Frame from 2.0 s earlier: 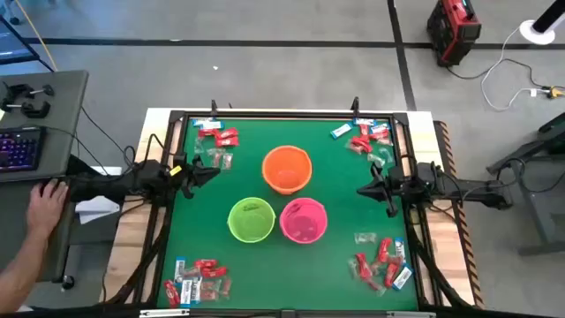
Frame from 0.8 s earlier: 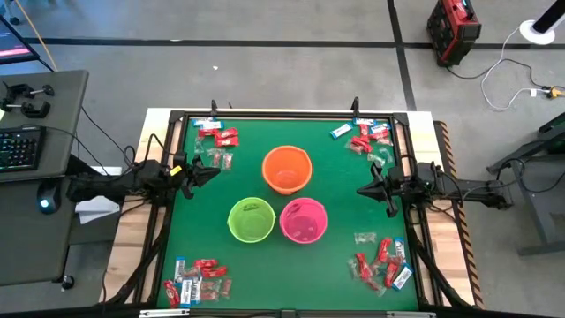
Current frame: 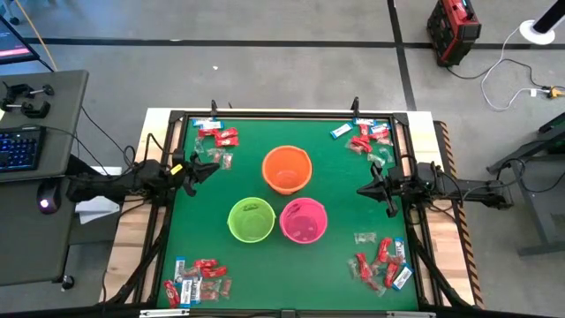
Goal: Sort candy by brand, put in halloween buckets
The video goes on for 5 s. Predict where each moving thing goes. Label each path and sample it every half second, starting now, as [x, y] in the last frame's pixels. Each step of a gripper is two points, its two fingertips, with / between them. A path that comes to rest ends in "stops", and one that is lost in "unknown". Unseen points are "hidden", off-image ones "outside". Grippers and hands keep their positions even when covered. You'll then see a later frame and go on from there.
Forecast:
clear-wrapped candy: [227, 161] [227, 161] hidden hidden [227, 161] [227, 163] [261, 153] [274, 168] [284, 180] stops
robot's left gripper: [220, 166]/[220, 167] [211, 148]/[211, 148] [242, 141]/[242, 141] [223, 163]/[233, 166] [225, 163]/[236, 166] [230, 166]/[231, 166] [263, 157]/[263, 158] [283, 165]/[286, 171] [266, 135]/[271, 144] [249, 133]/[254, 140] [246, 126]/[251, 133]
robot's right gripper: [357, 191]/[357, 191] [357, 191]/[357, 191] [357, 191]/[357, 191] [357, 191]/[357, 191] [357, 191]/[357, 191] [357, 191]/[357, 191] [357, 191]/[357, 191] [357, 191]/[357, 191] [357, 188]/[357, 188] [375, 132]/[375, 132] [377, 162]/[385, 158]

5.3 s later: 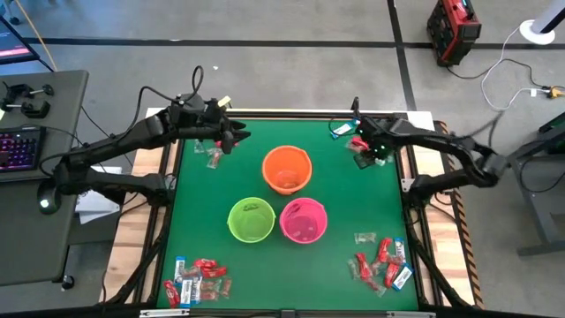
clear-wrapped candy: [376, 160] [376, 160] hidden [310, 155] [288, 176] stops
clear-wrapped candy: [365, 238] [365, 238] [365, 238] [365, 238] [365, 238] [365, 238] [365, 238] [365, 238] [365, 238] [328, 206] [290, 175]
robot's left gripper: [246, 126]/[251, 133] [246, 126]/[251, 133] [246, 126]/[251, 132] [246, 126]/[251, 133] [243, 136]/[247, 144] [236, 143]/[240, 151] [239, 141]/[243, 149] [239, 140]/[244, 148] [237, 135]/[243, 144] [237, 137]/[243, 145] [237, 158]/[240, 167]
robot's right gripper: [368, 160]/[377, 155] [369, 162]/[377, 157] [373, 156]/[374, 156] [305, 155]/[305, 155] [284, 168]/[288, 159] [335, 208]/[340, 197] [369, 238]/[375, 225] [371, 243]/[372, 229] [370, 233]/[370, 232] [319, 189]/[319, 188] [291, 177]/[293, 170]

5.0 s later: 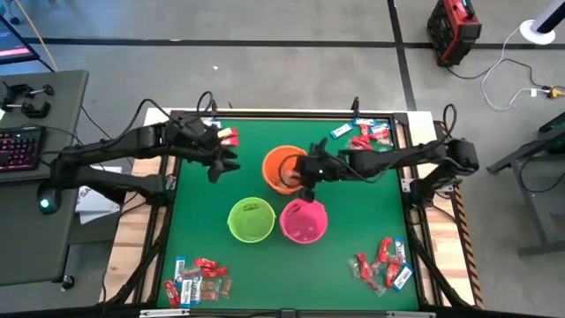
clear-wrapped candy: [191, 272] [191, 272] [191, 272] hidden hidden [244, 189] [284, 174] stops
robot's left gripper: [237, 158]/[240, 167] [215, 219]/[218, 227] [189, 269]/[189, 283] [189, 265]/[191, 277] [188, 271]/[188, 272] [246, 191]/[246, 191] [280, 173]/[282, 177] [257, 159]/[265, 170] [216, 145]/[228, 149] [212, 154]/[223, 157] [218, 156]/[219, 156]
robot's right gripper: [291, 177]/[293, 170] [294, 165]/[299, 149] [316, 159]/[320, 143] [317, 158]/[322, 142] [317, 158]/[322, 142] [323, 154]/[328, 137] [327, 151]/[334, 135] [332, 152]/[339, 136] [341, 154]/[353, 145] [335, 149]/[347, 142] [337, 149]/[350, 140]

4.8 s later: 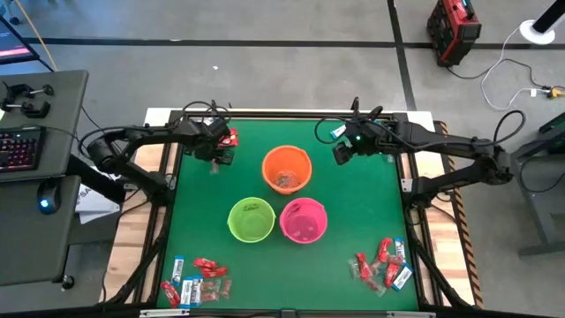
clear-wrapped candy: [215, 165] [225, 144] [281, 158] [289, 176] stops
clear-wrapped candy: hidden hidden hidden hidden hidden [351, 148] [330, 148] [309, 148] [292, 164] [287, 174] [286, 175]
robot's left gripper: [211, 160]/[219, 161] [221, 145]/[221, 145] [287, 153]/[287, 153] [295, 158]/[298, 165] [264, 131]/[271, 139] [257, 138]/[264, 145] [242, 119]/[250, 126] [217, 99]/[225, 105] [226, 101]/[235, 109] stops
robot's right gripper: [336, 148]/[349, 141] [338, 149]/[350, 140] [345, 136]/[357, 127] [347, 136]/[359, 127] [352, 144]/[365, 139] [348, 151]/[357, 143] [352, 146]/[353, 145] [319, 137]/[319, 137] [293, 161]/[294, 158] [340, 190]/[344, 180] [384, 255]/[396, 249]

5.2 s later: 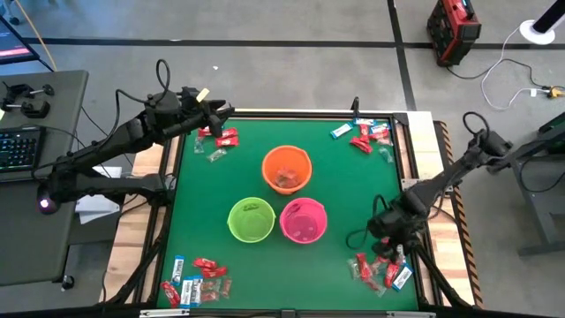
clear-wrapped candy: [394, 260] [394, 260] [395, 260] [395, 260] [395, 260] [372, 236] [338, 203] [292, 171] [289, 177] stops
robot's left gripper: [226, 101]/[234, 108] [226, 101]/[234, 108] [226, 101]/[234, 107] [225, 100]/[233, 106] [225, 100]/[233, 107] [224, 100]/[233, 107] [224, 100]/[233, 106] [228, 124]/[234, 132] [220, 179]/[220, 188] [213, 256]/[213, 270] [227, 280]/[223, 296]
robot's right gripper: [394, 264]/[406, 257] [393, 263]/[404, 256] [396, 261]/[399, 258] [391, 257]/[393, 256] [386, 257]/[395, 249] [394, 257]/[395, 257] [327, 180]/[327, 180] [292, 169]/[296, 164] [299, 151]/[308, 142] [326, 150]/[335, 139] [328, 151]/[336, 140]

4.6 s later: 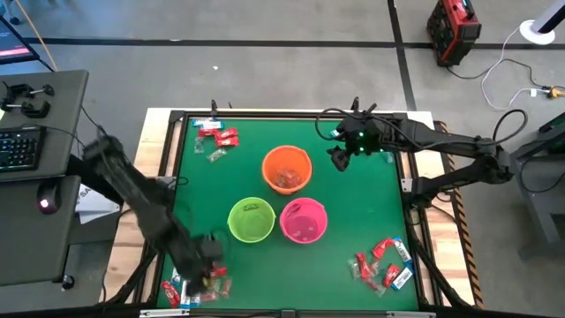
clear-wrapped candy: [226, 287] hidden hidden hidden [269, 170] [285, 174] stops
clear-wrapped candy: [216, 155] [216, 155] [216, 155] [216, 155] hidden [216, 155] [216, 155] [216, 155] [225, 138] [258, 154] [289, 175]
robot's left gripper: [213, 272]/[213, 287] [227, 277]/[223, 293] [228, 280]/[225, 290] [228, 265]/[228, 265] [269, 163]/[269, 163] [281, 161]/[283, 169] [224, 141]/[231, 149] [211, 153]/[219, 159] [218, 152]/[219, 152] [266, 167]/[266, 167] [283, 164]/[287, 174]
robot's right gripper: [328, 151]/[336, 140] [328, 151]/[336, 140] [328, 150]/[337, 139] [329, 150]/[337, 138] [329, 146]/[338, 134] [324, 139]/[334, 129] [325, 134]/[336, 128] [325, 133]/[337, 126] [326, 135]/[338, 127] [326, 136]/[338, 127] [330, 144]/[341, 134]

